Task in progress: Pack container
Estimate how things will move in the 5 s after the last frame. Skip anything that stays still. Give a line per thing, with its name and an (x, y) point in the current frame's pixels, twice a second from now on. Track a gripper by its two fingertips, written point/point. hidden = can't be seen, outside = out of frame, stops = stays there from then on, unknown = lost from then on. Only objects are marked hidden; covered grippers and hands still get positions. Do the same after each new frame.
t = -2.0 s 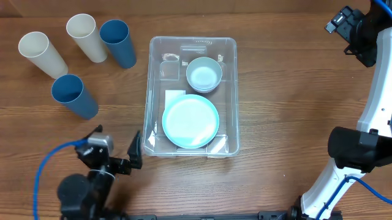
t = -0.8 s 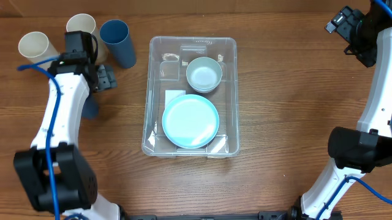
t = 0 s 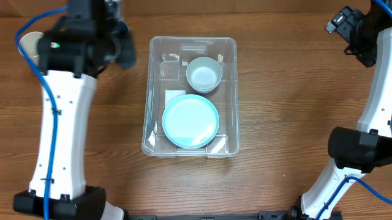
robot's left gripper: (123, 46)/(123, 46) (194, 38)/(194, 38) (176, 52)/(176, 52) (181, 56)/(181, 56) (170, 56)/(183, 55) (169, 48)/(184, 47) (154, 19)/(174, 18) (120, 14)/(141, 10) (133, 35)/(134, 35) (132, 26)/(132, 26) (192, 22)/(192, 22)

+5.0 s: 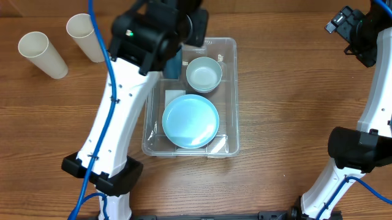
cream cup: (87, 38) (87, 38) (87, 38) (87, 38) (86, 39) (85, 40) (104, 41) (175, 68) hidden (172, 72) (172, 73)
robot's left gripper: (191, 20)/(191, 20) (183, 30)/(184, 30) (170, 34)/(192, 37) (118, 18)/(140, 15) (92, 28)/(111, 22) (97, 32)/(97, 32) (116, 25)/(116, 25) (188, 61)/(188, 61) (189, 71)/(189, 71) (189, 70)/(189, 70) (186, 70)/(189, 71)

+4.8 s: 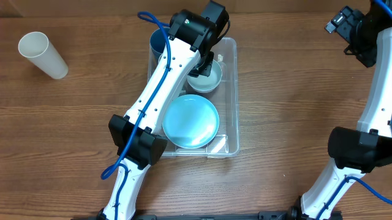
cream cup: (43, 55) (43, 55) (43, 55) (43, 55) (43, 55) (43, 55) (38, 52) (38, 53) (39, 55) (59, 54) (130, 62)
robot's left gripper: (189, 70)/(189, 70) (186, 71)/(186, 71) (181, 69)/(185, 70) (175, 68)/(182, 69) (70, 27)/(110, 16) (42, 50)/(71, 37) (42, 46)/(71, 35) (37, 38)/(65, 28) (35, 47)/(47, 42) (63, 35)/(63, 35) (185, 27)/(185, 27)

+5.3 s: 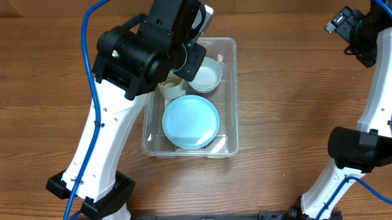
cream cup: (168, 66) (169, 69) (170, 72) stops
robot's left gripper: (188, 53)/(188, 53) (187, 69)/(187, 69) (164, 64)/(183, 72) (159, 60)/(182, 67) (106, 58)/(147, 49) (123, 67)/(163, 59) (54, 103)/(101, 88) (92, 109)/(127, 106) (101, 125)/(133, 124) (101, 129)/(133, 129) (101, 129)/(133, 129)

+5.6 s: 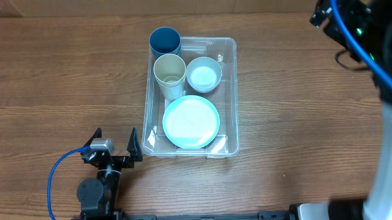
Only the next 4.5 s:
robot's right gripper: (320, 3)/(355, 27) (320, 54)/(350, 66) (281, 108)/(313, 102) (273, 124)/(303, 116) (266, 128)/(294, 122) (275, 124)/(304, 123) (273, 125)/(304, 122) (271, 127)/(304, 121) (275, 125)/(309, 121) (275, 125)/(309, 121)

